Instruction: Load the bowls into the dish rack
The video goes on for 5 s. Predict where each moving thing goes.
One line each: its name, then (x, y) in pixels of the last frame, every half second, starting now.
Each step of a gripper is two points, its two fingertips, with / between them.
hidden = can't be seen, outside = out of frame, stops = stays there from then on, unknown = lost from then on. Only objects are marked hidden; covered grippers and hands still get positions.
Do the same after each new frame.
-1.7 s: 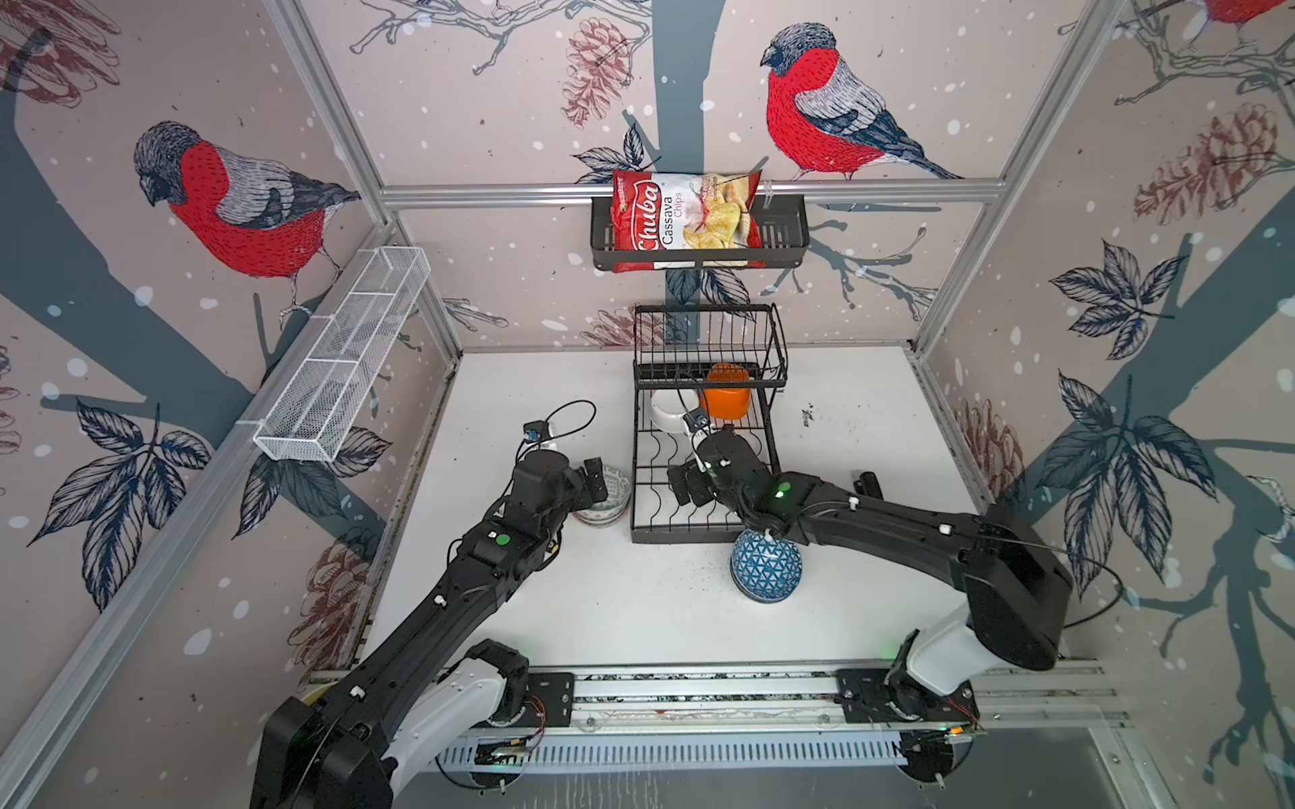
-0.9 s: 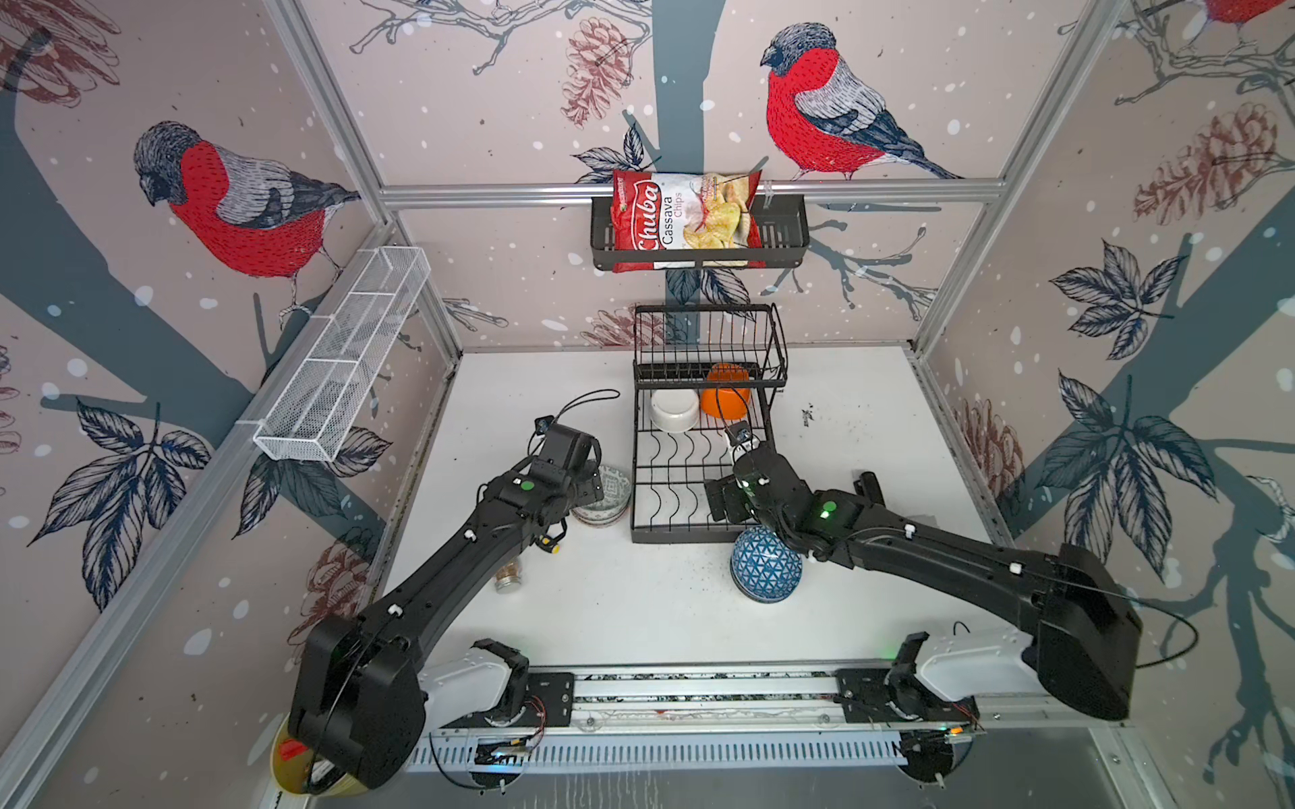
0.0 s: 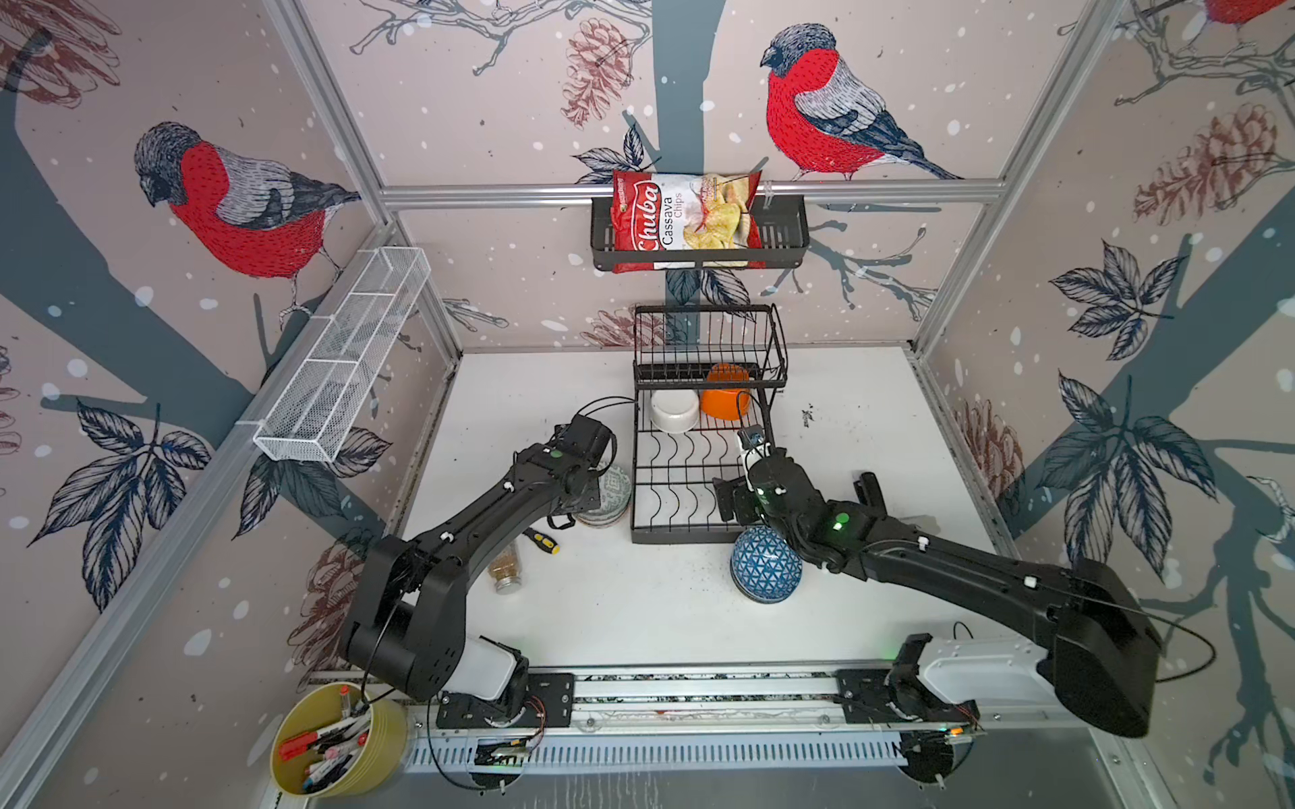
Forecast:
grey-green patterned bowl: (603, 491) (603, 491) (603, 491) (603, 491) (603, 489) (604, 483) (619, 476) (629, 473) (633, 473) stops
robot's left gripper: (564, 499)/(574, 498) (563, 496)/(575, 495) (565, 498)/(572, 497) (568, 492)/(571, 491) (568, 488)/(571, 488) (570, 477)/(573, 477) (583, 469)/(586, 469) (598, 469)/(601, 469) (602, 469)/(604, 469) stops
robot's right gripper: (715, 481)/(762, 463) (712, 480)/(759, 462) (711, 482)/(757, 463) (709, 481)/(755, 463) (703, 479)/(748, 461) (688, 476)/(731, 457) (651, 471)/(689, 453) (644, 470)/(674, 457) (650, 465)/(664, 459) (656, 463)/(659, 461) (661, 465)/(664, 464)

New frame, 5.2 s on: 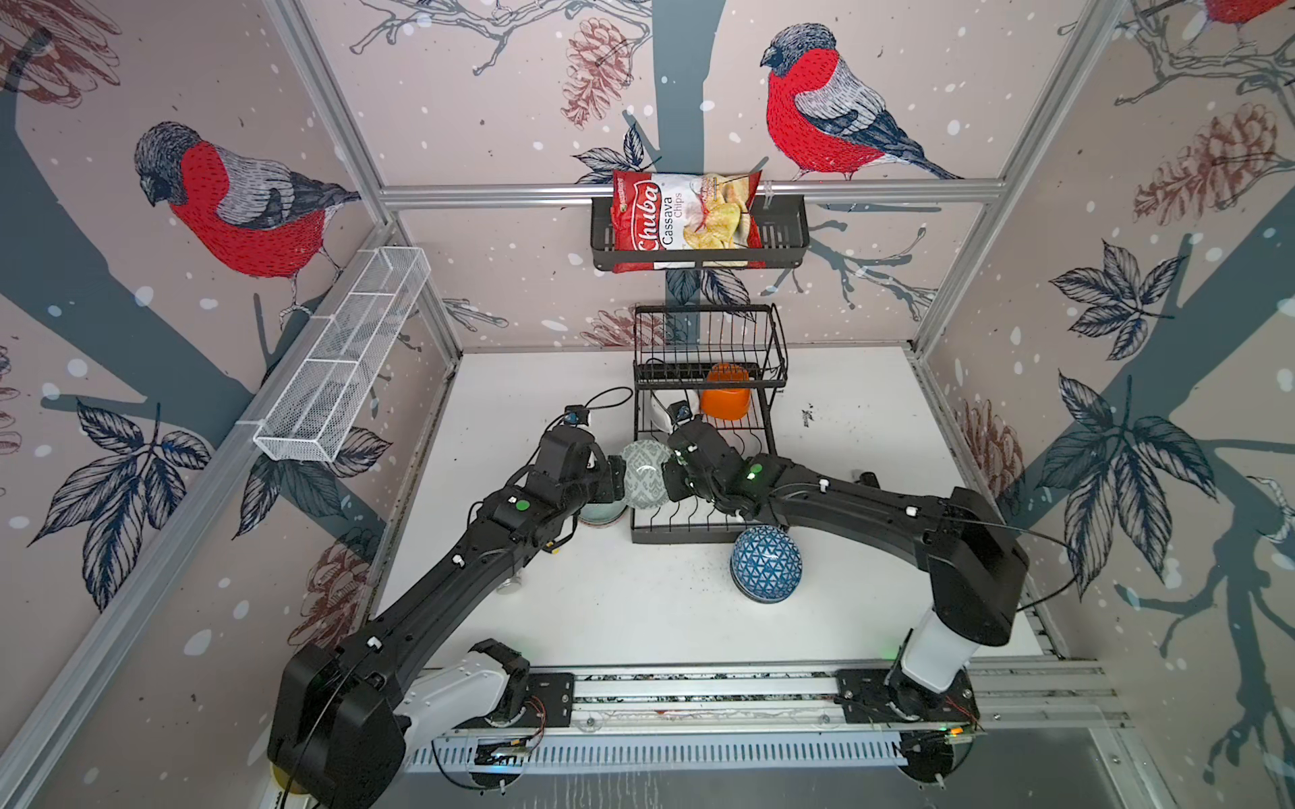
grey-green patterned bowl: (645, 473) (678, 467) (718, 447) (732, 437) stops
robot's left gripper: (587, 465)/(625, 465) (577, 465)/(625, 463) (575, 465)/(624, 463) (571, 465)/(620, 463) (569, 466)/(618, 464) stops
robot's right gripper: (669, 462)/(672, 461) (712, 449)/(715, 448) (747, 436)/(750, 435) (755, 424)/(758, 423) (759, 422)/(761, 421) (758, 420)/(760, 419) (758, 421)/(759, 420) (754, 420)/(756, 419) (745, 423)/(747, 422) (735, 425)/(742, 421) (727, 428)/(748, 418)

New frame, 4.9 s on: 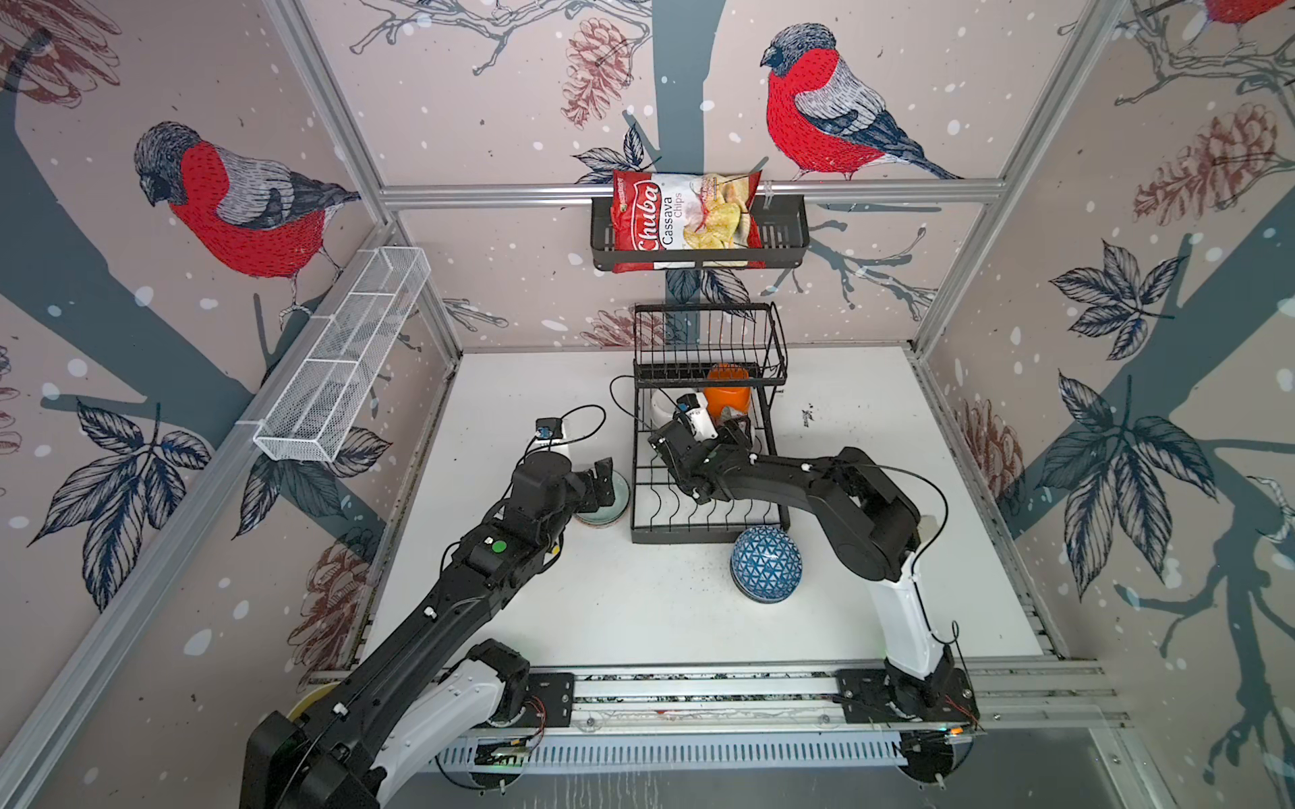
mint green bowl: (599, 496) (599, 496) (599, 496) (599, 496) (599, 496) (598, 496) (596, 496) (595, 496) (604, 490) (615, 483) (644, 476)
robot's left gripper: (559, 464)/(610, 462) (555, 468)/(606, 464) (541, 479)/(592, 468) (539, 490)/(588, 479) (536, 498)/(578, 488) (546, 501)/(572, 495) (563, 501)/(569, 500) (565, 495)/(568, 494) (567, 489)/(571, 489) (586, 483)/(589, 482) (614, 474)/(618, 473)
robot's right gripper: (727, 428)/(747, 419) (720, 429)/(754, 415) (715, 436)/(756, 422) (713, 438)/(756, 425) (709, 446)/(754, 432) (703, 455)/(747, 438) (699, 462)/(742, 444) (697, 465)/(739, 447) (689, 465)/(732, 446) (655, 469)/(696, 447) (653, 468)/(689, 450)

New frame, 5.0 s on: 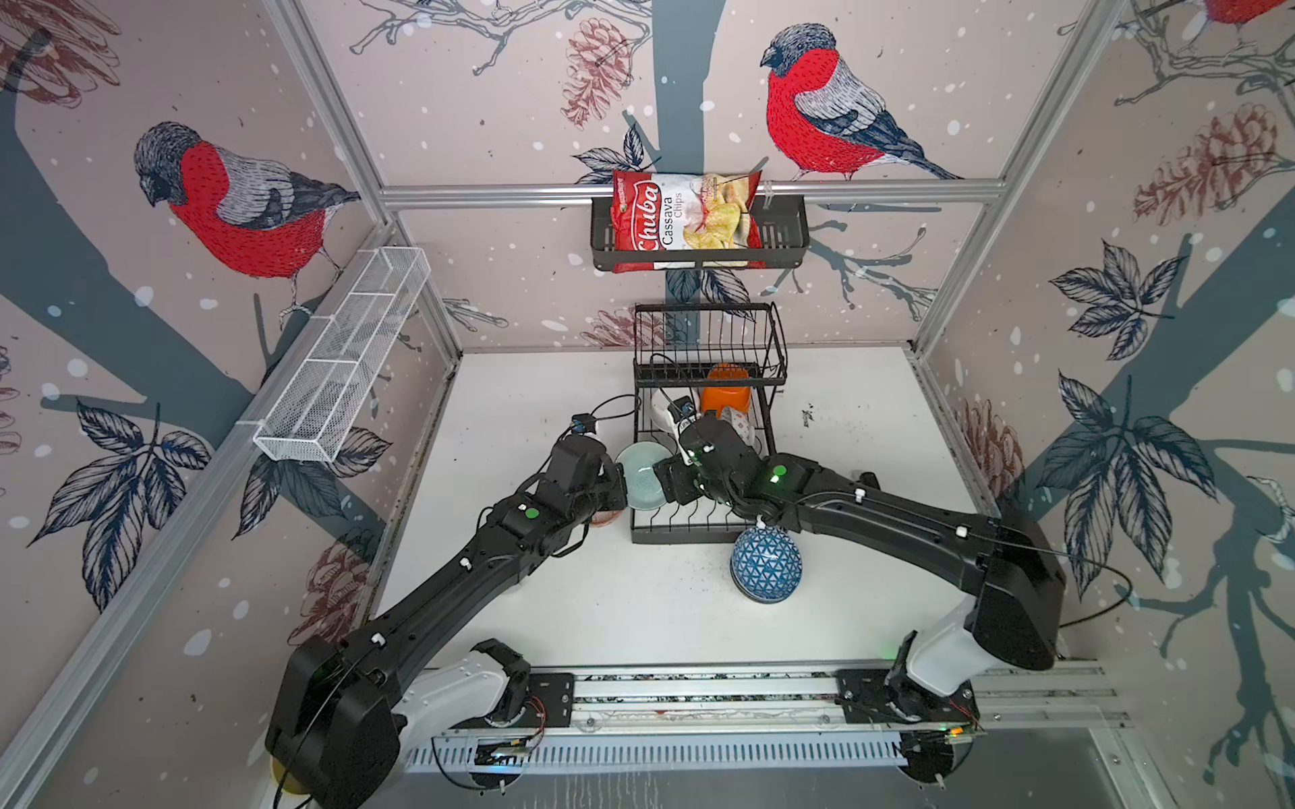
mint green bowl: (645, 475) (657, 471) (664, 469) (666, 466) (669, 462) (678, 453) (688, 443) (697, 436) (701, 432) stops
robot's left gripper: (616, 473)/(619, 472) (630, 469)/(633, 469) (637, 467)/(640, 466) (636, 465)/(643, 465) (609, 468)/(652, 465) (595, 475)/(640, 470) stops
robot's right gripper: (654, 468)/(690, 451) (678, 458)/(700, 450) (686, 455)/(697, 452) (689, 455)/(692, 454) (699, 449)/(703, 448) (710, 438)/(713, 437) (718, 427)/(720, 426) (717, 422)/(719, 421) stops

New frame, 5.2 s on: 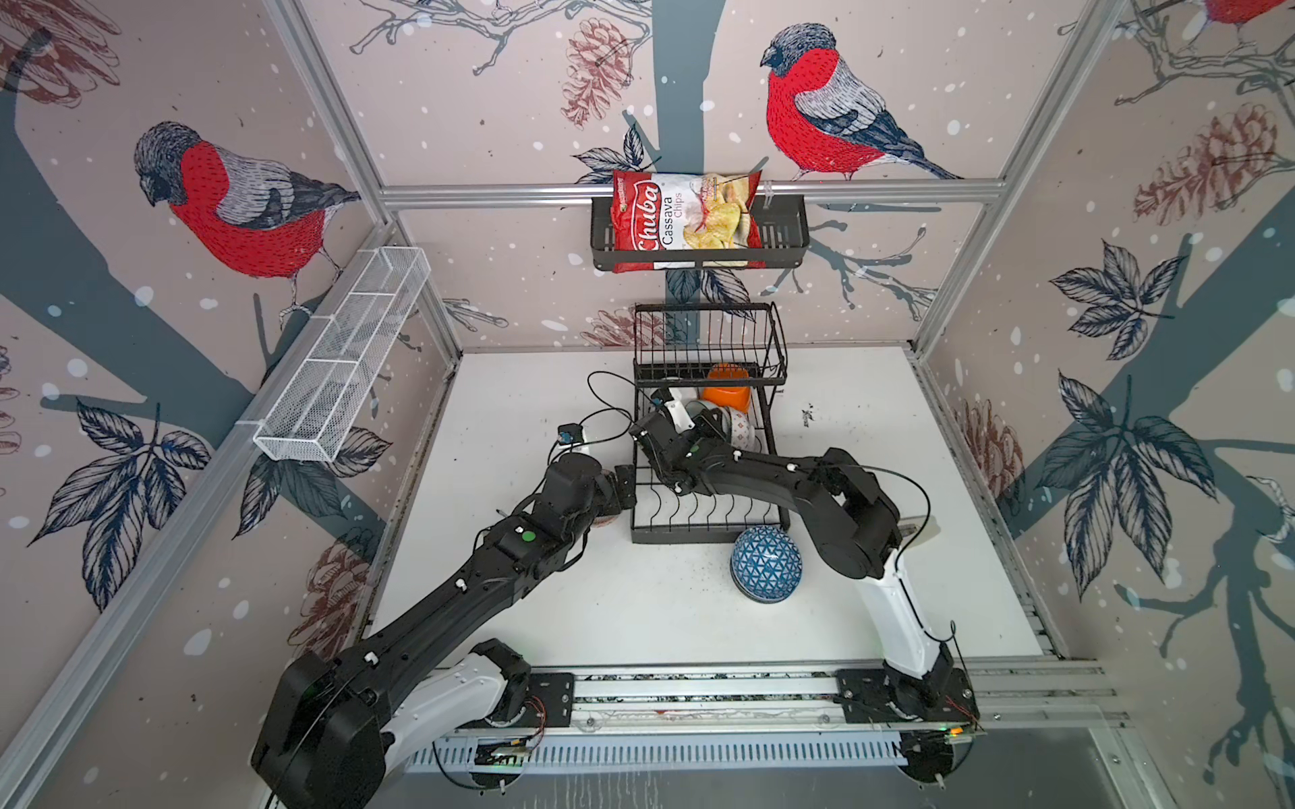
robot's left gripper: (585, 475)/(632, 469) (584, 477)/(630, 470) (582, 478)/(628, 471) (579, 477)/(624, 469) (571, 472)/(617, 463) (553, 486)/(600, 474) (548, 497)/(594, 485) (557, 503)/(591, 495) (575, 497)/(581, 496) (580, 488)/(584, 487) (576, 478)/(580, 477)
robot's right gripper: (714, 414)/(716, 412) (707, 420)/(709, 418) (691, 425)/(699, 418) (684, 429)/(702, 415) (676, 436)/(707, 418) (681, 461)/(717, 444) (693, 455)/(732, 439) (702, 458)/(743, 443) (698, 461)/(738, 446) (691, 460)/(731, 445) (682, 458)/(721, 442)

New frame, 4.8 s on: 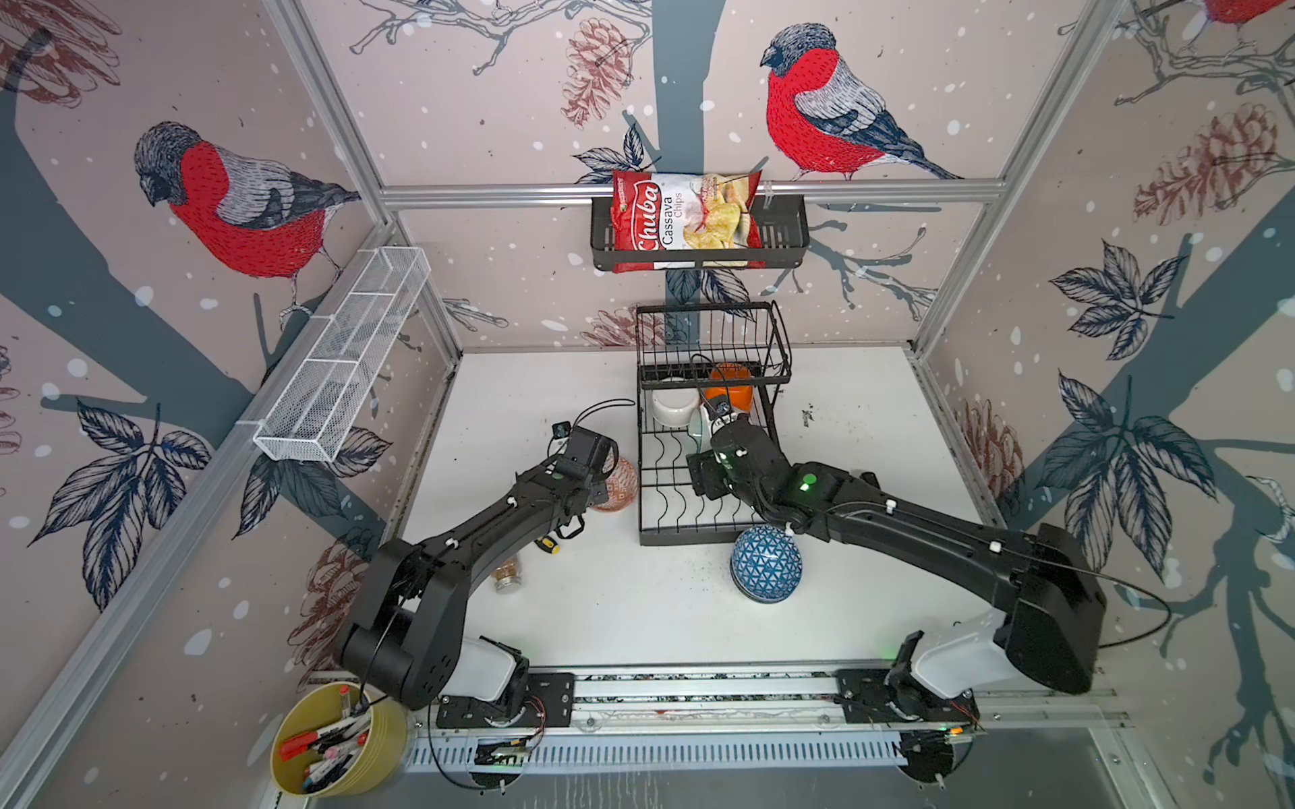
pink patterned bowl: (609, 483) (619, 473) (641, 477) (641, 475) (639, 473) (641, 457) (664, 451) (669, 441) (674, 435) stops
robot's left gripper: (578, 486)/(581, 485) (588, 476)/(592, 475) (613, 476)/(616, 475) (616, 474)/(620, 474) (617, 476)/(621, 475) (608, 471)/(644, 465) (577, 467)/(625, 458) (564, 473)/(611, 462) stops
robot's right gripper: (688, 459)/(727, 443) (666, 458)/(705, 441) (650, 468)/(673, 459) (666, 471)/(673, 468) (671, 462)/(673, 462) (676, 447)/(679, 446) (699, 439)/(701, 438) (694, 432)/(697, 431) (690, 424)/(692, 423) stops

